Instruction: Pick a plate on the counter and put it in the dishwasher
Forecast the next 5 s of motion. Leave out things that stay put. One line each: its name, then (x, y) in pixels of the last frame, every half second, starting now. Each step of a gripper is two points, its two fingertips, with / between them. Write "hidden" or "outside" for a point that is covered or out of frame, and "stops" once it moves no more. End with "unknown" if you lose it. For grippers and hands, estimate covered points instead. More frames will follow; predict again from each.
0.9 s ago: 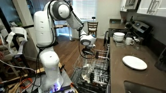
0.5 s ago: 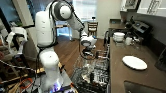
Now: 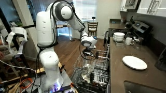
gripper: (85, 56)/(85, 56) (85, 56)/(85, 56) (86, 55)/(86, 55) (86, 56)/(86, 56) (87, 56)/(86, 56) (88, 57)/(85, 55) (89, 57)/(84, 54) (88, 55)/(83, 52) (85, 53)/(80, 50) (83, 51)/(77, 50) unknown

